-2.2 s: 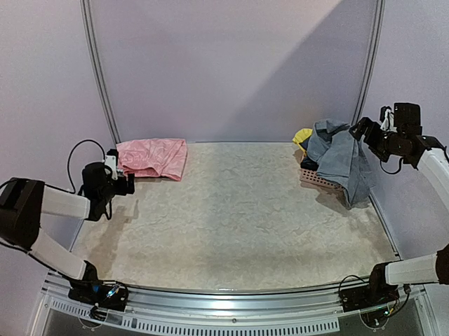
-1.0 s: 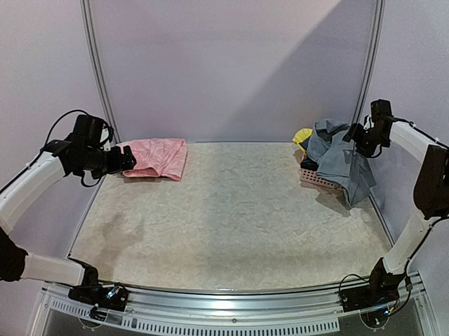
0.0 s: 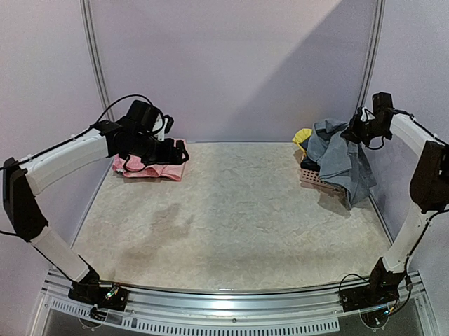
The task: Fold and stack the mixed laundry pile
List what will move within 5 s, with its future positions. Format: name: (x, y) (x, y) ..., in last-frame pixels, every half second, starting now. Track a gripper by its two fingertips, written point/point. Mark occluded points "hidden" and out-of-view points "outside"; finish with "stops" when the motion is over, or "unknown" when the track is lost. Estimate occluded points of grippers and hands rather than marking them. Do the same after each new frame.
grey long-sleeved shirt: (342, 160) (335, 170) (313, 218) (295, 241) (284, 240) (281, 239) (281, 240) (281, 241) (280, 242) (270, 240) (251, 238)
robot's left gripper: (166, 159)/(189, 158) (224, 153)/(244, 156) (260, 160)/(279, 164) (222, 173)/(242, 178) (170, 164)/(193, 169) (202, 164)/(225, 174) (240, 176)/(260, 187) (242, 201)/(258, 209) (244, 211)/(253, 216) (242, 211)/(242, 211) (211, 196)/(211, 196)
robot's right gripper: (341, 135)/(341, 135) (326, 119)/(326, 119) (346, 136)/(346, 136) (297, 157)/(297, 157) (222, 170)/(229, 173) (242, 169)/(265, 175) (306, 189)/(333, 193) (312, 201)/(338, 206) (309, 202)/(336, 208) stops

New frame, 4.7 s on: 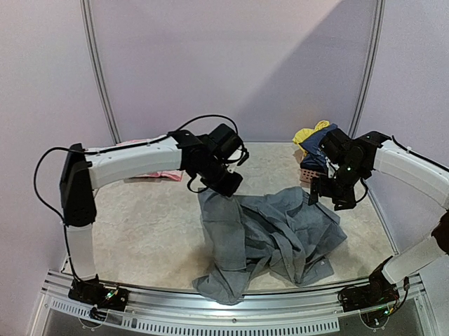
grey long-sleeved shirt: (264, 238) (240, 237) (239, 237) (235, 237) (231, 237) (230, 237) (230, 237) (226, 233) (217, 225) (214, 216) (215, 203)
robot's left gripper: (232, 191)/(232, 191) (195, 204)/(196, 204) (190, 204)/(193, 205) (173, 212)/(173, 212) (144, 219)/(144, 219) (142, 220)/(143, 220) (142, 220)/(142, 220) (140, 207)/(140, 207) (132, 183)/(132, 183) (124, 174)/(124, 174) (122, 172)/(122, 172)
robot's right gripper: (309, 203)/(335, 208) (305, 203)/(330, 208) (298, 203)/(322, 209) (290, 207)/(311, 212) (275, 238)/(288, 239) (267, 237)/(277, 238) (269, 240)/(272, 240) (279, 211)/(279, 211) (300, 191)/(300, 191) (292, 158)/(293, 158) (272, 121)/(273, 121)

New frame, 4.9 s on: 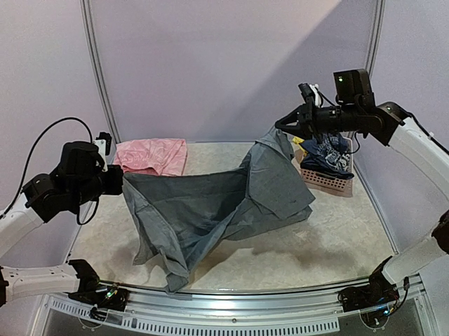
grey long-sleeved shirt: (215, 204) (217, 197) (216, 205) (217, 214) (217, 216) (217, 216) (217, 217) (222, 203) (219, 208) (214, 222) (213, 223)
robot's left gripper: (122, 172)/(122, 172) (129, 170)/(129, 170) (135, 174)/(135, 174) (134, 188)/(134, 188) (136, 193)/(136, 193) (137, 195)/(138, 195) (138, 195)/(139, 195) (136, 184)/(136, 184) (135, 162)/(135, 162) (142, 200)/(142, 200) (144, 205)/(144, 205)
robot's right gripper: (276, 126)/(276, 126) (263, 121)/(263, 121) (267, 147)/(268, 147) (256, 157)/(272, 163) (274, 188)/(285, 192) (268, 193)/(277, 195) (269, 207)/(269, 207) (283, 123)/(283, 123) (291, 129)/(291, 129) (266, 190)/(267, 191) (258, 203)/(274, 207)

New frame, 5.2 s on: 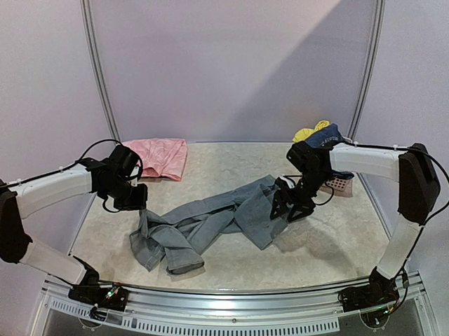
grey long-sleeved shirt: (212, 223) (212, 223) (212, 223) (213, 221) (218, 210) (222, 194) (219, 204) (214, 226) (213, 231) stops
robot's left gripper: (144, 206)/(145, 206) (145, 207)/(145, 207) (144, 208)/(144, 208) (144, 206)/(144, 206) (137, 182)/(137, 182) (131, 143)/(132, 143) (134, 157)/(135, 157) (142, 175)/(142, 175) (141, 172)/(141, 172) (139, 180)/(139, 180) (137, 186)/(138, 186)
robot's right gripper: (271, 218)/(288, 220) (270, 223)/(283, 223) (277, 224)/(279, 224) (276, 222)/(277, 222) (275, 133)/(275, 134) (311, 43)/(311, 43) (288, 126)/(288, 126) (202, 177)/(203, 178) (189, 202)/(199, 206) (281, 185)/(301, 191) (312, 221)/(334, 229)

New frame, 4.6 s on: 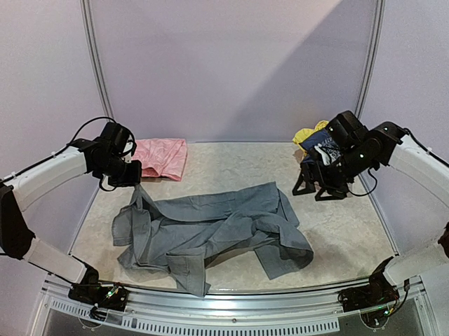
grey long-sleeved shirt: (213, 232) (213, 232) (213, 232) (213, 232) (213, 232) (211, 229) (209, 223) (211, 206) (219, 186) (234, 163) (241, 180)
robot's left gripper: (139, 181)/(139, 181) (137, 188)/(137, 188) (134, 190)/(134, 190) (134, 191)/(134, 191) (134, 191)/(134, 191) (134, 191)/(134, 191) (130, 178)/(131, 178) (122, 151)/(122, 150) (112, 123)/(112, 123) (88, 74)/(89, 74) (105, 70)/(105, 70)
robot's right gripper: (293, 193)/(316, 199) (311, 227)/(331, 235) (304, 241)/(319, 250) (300, 239)/(317, 251) (301, 243)/(314, 253) (303, 233)/(303, 233) (310, 173)/(310, 173) (319, 128)/(319, 128) (331, 85)/(331, 85) (412, 16)/(412, 17) outside

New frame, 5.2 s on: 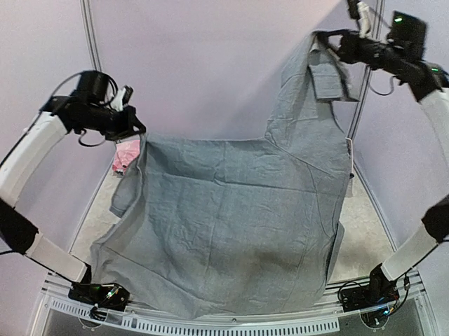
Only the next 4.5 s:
grey long-sleeved shirt: (240, 205) (217, 224) (217, 224) (217, 224) (217, 224) (217, 224) (217, 224) (217, 224) (222, 219) (228, 214)
robot's left gripper: (144, 130)/(144, 130) (157, 155)/(157, 155) (148, 157)/(151, 155) (124, 164)/(146, 154) (126, 196)/(147, 190) (140, 226)/(158, 222) (146, 231)/(162, 227) (149, 235)/(164, 231) (157, 227)/(171, 224) (164, 219)/(178, 216)
robot's right gripper: (318, 37)/(318, 37) (271, 99)/(289, 102) (280, 121)/(300, 126) (294, 181)/(317, 187) (302, 219)/(326, 227) (299, 232)/(319, 239) (294, 242)/(311, 247) (296, 248)/(303, 250) (305, 227)/(307, 228) (306, 204)/(309, 205)

